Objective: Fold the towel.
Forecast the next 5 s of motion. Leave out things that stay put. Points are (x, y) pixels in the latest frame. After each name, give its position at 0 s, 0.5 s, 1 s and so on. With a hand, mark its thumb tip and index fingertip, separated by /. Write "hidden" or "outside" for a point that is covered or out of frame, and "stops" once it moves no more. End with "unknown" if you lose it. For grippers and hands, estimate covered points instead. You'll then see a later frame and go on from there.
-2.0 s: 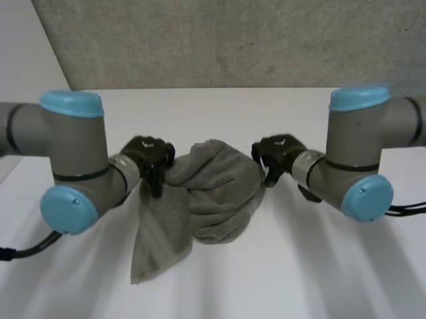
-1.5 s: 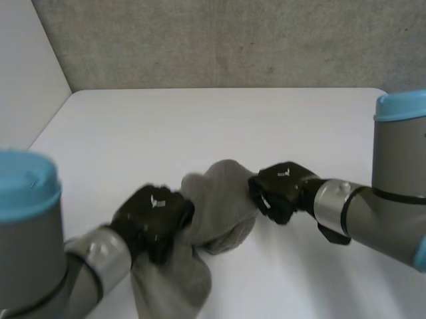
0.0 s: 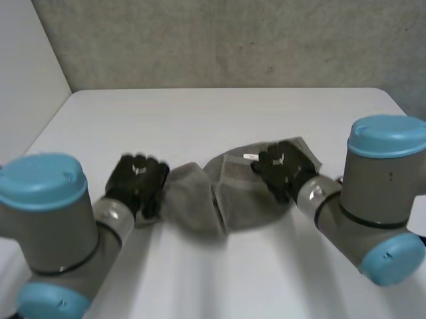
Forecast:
gray towel: (226, 188) (225, 195) (224, 198) (224, 198) (219, 200) (212, 199) (204, 193) (220, 184) (234, 37) (215, 163) (214, 176)
left robot hand: (148, 217)/(162, 185) (160, 198)/(182, 157) (170, 204)/(194, 170) (163, 218)/(187, 189) (142, 237)/(168, 201) (124, 238)/(150, 202) (124, 203)/(147, 175) (154, 171)/(164, 150) outside (132, 200)/(139, 181) (142, 179)/(164, 124)
right robot hand: (282, 201)/(255, 169) (276, 184)/(245, 147) (260, 196)/(230, 164) (263, 204)/(238, 181) (258, 195)/(234, 171) (233, 215)/(208, 197) (264, 172)/(245, 155) (318, 165)/(298, 148) outside (307, 201)/(290, 179) (308, 219)/(290, 193)

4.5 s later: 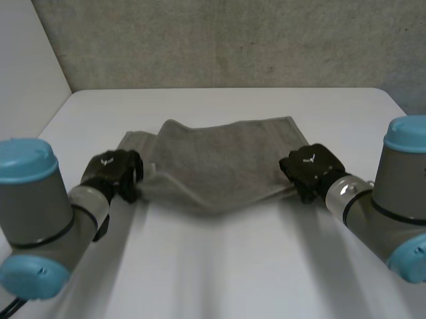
gray towel: (215, 163) (214, 176) (215, 177) (217, 176) (218, 174) (216, 174) (212, 174) (210, 175) (211, 175) (230, 188) (235, 187)
left robot hand: (132, 200)/(139, 181) (142, 179)/(164, 124) (148, 192)/(168, 164) (134, 192)/(153, 167) (115, 189)/(135, 161) (99, 188)/(115, 162) (85, 188)/(96, 166) (76, 191)/(84, 171) (79, 192)/(87, 170) (80, 189)/(92, 162) (111, 167)/(119, 147)
right robot hand: (307, 201)/(290, 179) (308, 219)/(290, 193) (308, 228)/(290, 203) (309, 226)/(291, 200) (311, 221)/(292, 195) (321, 222)/(302, 195) (336, 227)/(318, 198) (343, 228)/(326, 200) (364, 190)/(349, 168) (402, 171)/(381, 145) (375, 164)/(360, 144)

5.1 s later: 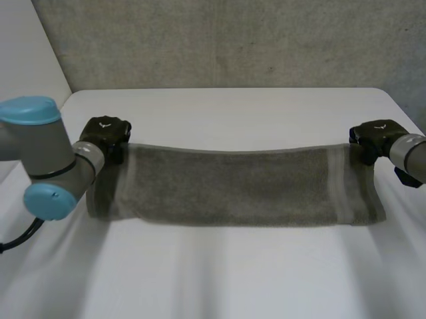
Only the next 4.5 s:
gray towel: (235, 186) (238, 189) (238, 189) (270, 191) (263, 197) (256, 201) (264, 201) (238, 208) stops
left robot hand: (118, 161)/(125, 144) (130, 169)/(140, 121) (120, 203)/(135, 143) (122, 207)/(136, 145) (122, 207)/(138, 145) (142, 200)/(160, 138) (158, 203)/(179, 142) (154, 177)/(172, 112) (220, 209)/(238, 148) (197, 178)/(212, 110)
right robot hand: (367, 163)/(353, 145) (356, 170)/(343, 126) (364, 220)/(345, 183) (425, 191)/(419, 168) (264, 157)/(244, 134) (257, 203)/(230, 170) (336, 207)/(318, 177) (220, 224)/(198, 181) (298, 219)/(280, 161) (290, 171)/(274, 108)

